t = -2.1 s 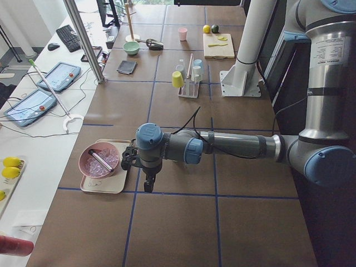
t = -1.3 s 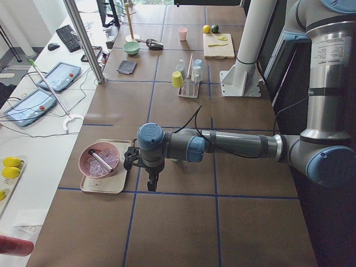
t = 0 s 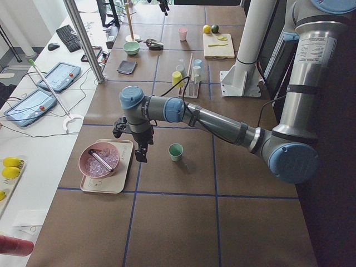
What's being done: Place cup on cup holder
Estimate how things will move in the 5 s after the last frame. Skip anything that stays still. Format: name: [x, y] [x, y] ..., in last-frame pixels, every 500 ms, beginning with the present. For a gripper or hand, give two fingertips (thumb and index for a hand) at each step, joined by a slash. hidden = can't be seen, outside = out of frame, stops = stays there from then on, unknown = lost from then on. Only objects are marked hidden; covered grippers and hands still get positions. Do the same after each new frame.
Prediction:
robot's left gripper: [145, 162]/[151, 145] [144, 154]/[150, 139] [146, 150]/[152, 135] [158, 148]/[165, 135] [165, 152]/[170, 139] [165, 156]/[170, 143] [166, 158]/[170, 146] [170, 160]/[174, 147] [174, 162]/[178, 149] [176, 163]/[180, 150] [177, 163]/[181, 150]
robot's right gripper: [167, 15]/[169, 10] [170, 20]/[171, 15] [174, 26]/[175, 21] [175, 29]/[176, 24] [176, 31]/[177, 26] [179, 33]/[180, 28] [182, 36]/[182, 30] [183, 36]/[183, 31] [184, 38]/[184, 32] stops

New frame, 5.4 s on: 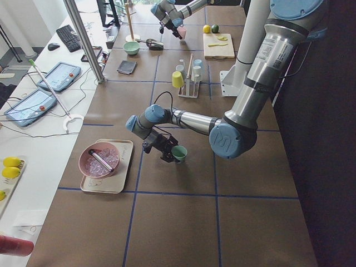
green cup: [179, 154] [174, 140] [168, 124] [154, 104] [151, 84] [154, 64] [158, 45] [168, 45] [180, 54] [193, 63] [195, 65]
pink cup: [181, 33] [175, 27] [169, 24] [164, 30] [159, 34] [155, 36] [151, 37] [154, 38] [160, 37] [165, 37] [170, 44]
robot's left gripper: [180, 162]/[182, 152] [176, 152]/[180, 143] [165, 134]/[171, 125] [148, 112]/[157, 105] [140, 87]/[150, 83] [137, 65]/[147, 62] [148, 47]/[159, 44] [169, 42]/[179, 38] [185, 52]/[195, 48] [190, 65]/[199, 62] [190, 64]/[200, 62]
robot's right gripper: [182, 38]/[182, 34] [173, 30]/[173, 26] [169, 28]/[168, 25] [165, 34]/[163, 31] [160, 37]/[155, 36] [155, 38]/[150, 37] [152, 39]/[145, 37] [155, 42]/[147, 40] [161, 39]/[153, 39] [168, 35]/[159, 35] [174, 46]/[165, 45]

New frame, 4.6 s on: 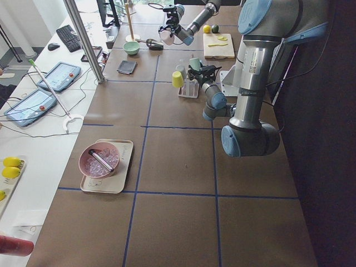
green cup: [195, 65] [195, 65] [196, 66] [196, 66] [196, 67] [196, 67] [196, 70] [196, 75] [196, 81] hidden hidden
pink cup: [166, 37] [171, 45] [175, 52] [179, 58] [180, 58] [181, 57] [182, 58] [181, 60] [180, 63] stops
robot's left gripper: [190, 66]/[199, 63] [190, 64]/[200, 62] [191, 66]/[200, 63] [191, 68]/[201, 65] [191, 68]/[200, 66] [191, 69]/[200, 66] [190, 69]/[200, 67] [189, 71]/[201, 67] [187, 64]/[200, 60] [175, 58]/[188, 54] [158, 63]/[170, 58]
robot's right gripper: [169, 36]/[160, 36] [175, 48]/[165, 47] [179, 57]/[170, 56] [183, 59]/[174, 59] [185, 59]/[175, 59] [185, 58]/[176, 57] [187, 57]/[177, 57] [189, 56]/[176, 56] [185, 54]/[172, 53] [175, 50]/[162, 50] [163, 52]/[152, 50]

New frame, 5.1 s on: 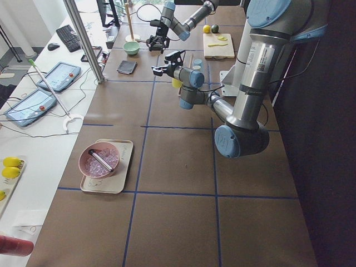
human hand: outside outside outside [8, 69]/[7, 73] [21, 70]/[20, 74] [26, 72]/[25, 76] [21, 75]/[20, 78] stops
robot's left gripper: [153, 67]/[165, 62] [139, 82]/[150, 76] [143, 92]/[154, 85] [144, 113]/[152, 103] [145, 140]/[149, 127] [150, 164]/[152, 148] [149, 178]/[154, 160] [150, 188]/[155, 169] [153, 193]/[157, 173] [157, 195]/[160, 175] [158, 196]/[161, 175]
robot's right gripper: [161, 53]/[150, 51] [159, 57]/[151, 54] [161, 58]/[155, 52] [164, 53]/[159, 47] [163, 43]/[160, 37] [163, 28]/[163, 22] [168, 16]/[169, 10] [176, 5]/outside outside outside outside

